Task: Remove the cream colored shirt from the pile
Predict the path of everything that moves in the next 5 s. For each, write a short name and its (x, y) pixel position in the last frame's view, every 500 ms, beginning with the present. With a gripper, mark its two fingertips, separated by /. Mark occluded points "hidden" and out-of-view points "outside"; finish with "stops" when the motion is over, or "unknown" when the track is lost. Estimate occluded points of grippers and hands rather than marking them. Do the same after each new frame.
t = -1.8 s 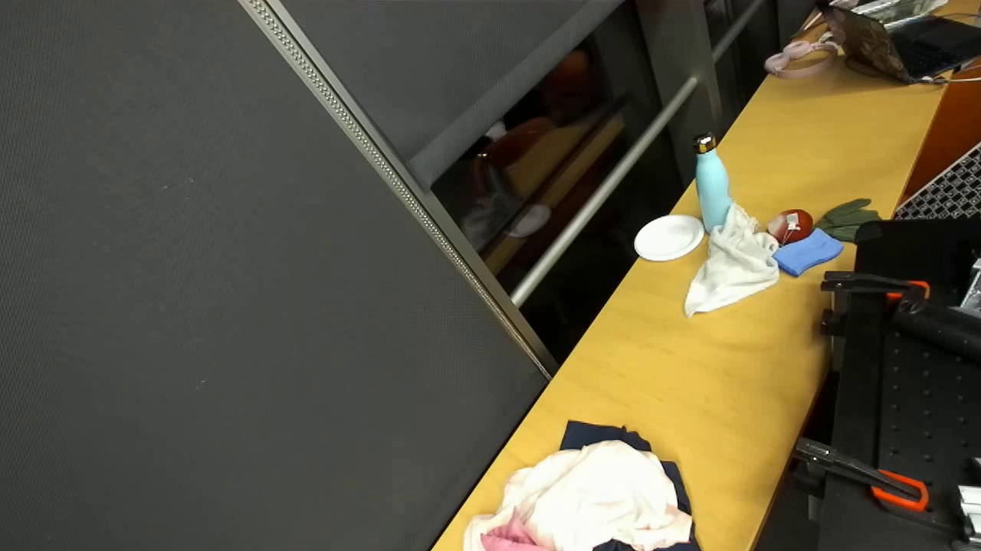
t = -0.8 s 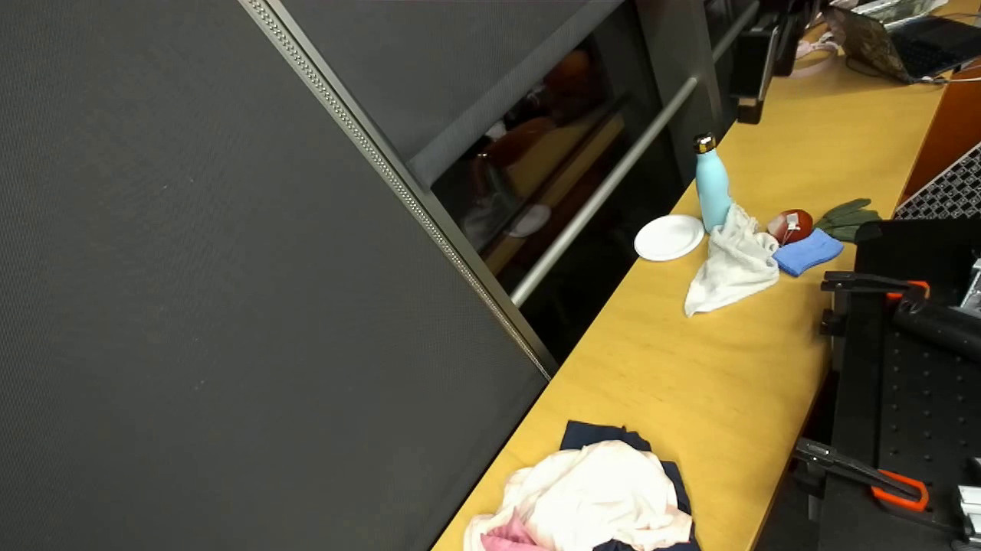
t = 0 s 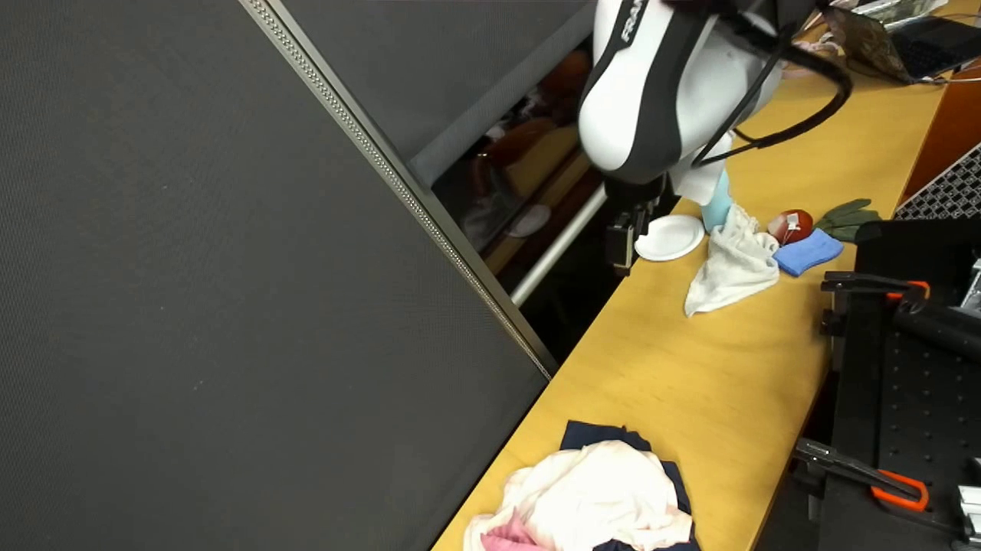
gripper: (642, 234)/(624, 270) (571, 285)/(558, 316) (573, 284)/(561, 304) (568, 300)/(559, 320) (541, 374)/(533, 394) (561, 419)/(548, 436) (586, 440)/(567, 455) (588, 445)/(566, 462) (619, 447)/(595, 472) (623, 455)/(611, 470) (609, 453)/(607, 456)

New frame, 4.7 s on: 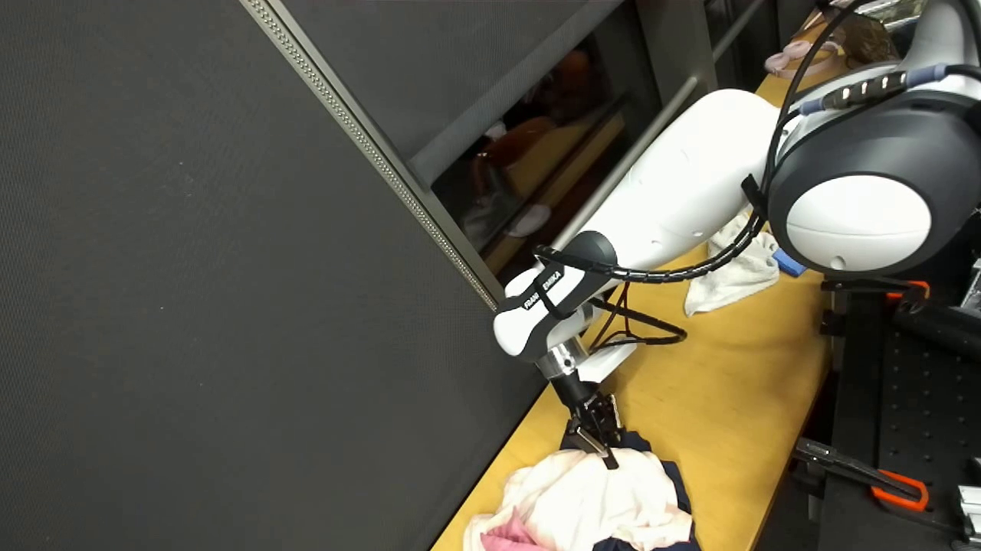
cream colored shirt: (584, 505) (578, 491) (568, 451) (562, 416) (569, 383) (577, 351) (571, 332) (543, 337) (531, 375) (530, 409) hidden
navy blue garment: (630, 494) (633, 493) (631, 468) (626, 432) (628, 411) (631, 391) (630, 382) (629, 382) (628, 384) (624, 393) (615, 413)
pink and orange garment: (513, 539) (521, 539) (548, 526) (554, 502) (555, 472) (557, 443) (560, 433) (560, 436) (561, 442) (559, 449) (548, 456)
gripper: (620, 458)/(613, 467) (601, 444)/(598, 446) (571, 401)/(568, 404) (559, 365)/(557, 368) (555, 330)/(552, 333) (557, 309)/(554, 312) (555, 292)/(552, 295) (514, 294)/(511, 297) (495, 324)/(493, 327) (481, 374)/(480, 377) (427, 473)/(427, 476)

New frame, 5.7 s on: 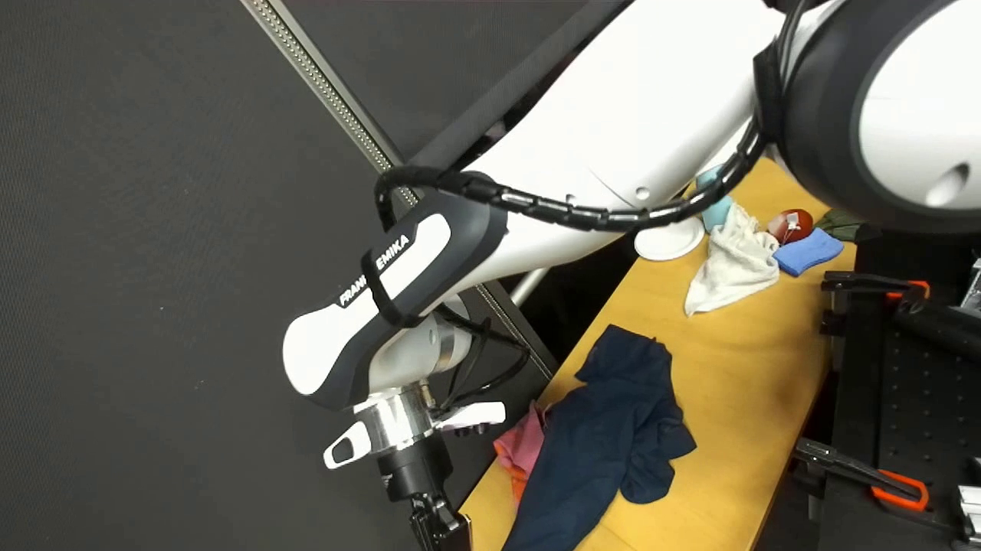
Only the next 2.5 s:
gripper: outside outside outside (502, 495)/(501, 510) (504, 418)/(489, 441) (524, 369)/(502, 400)

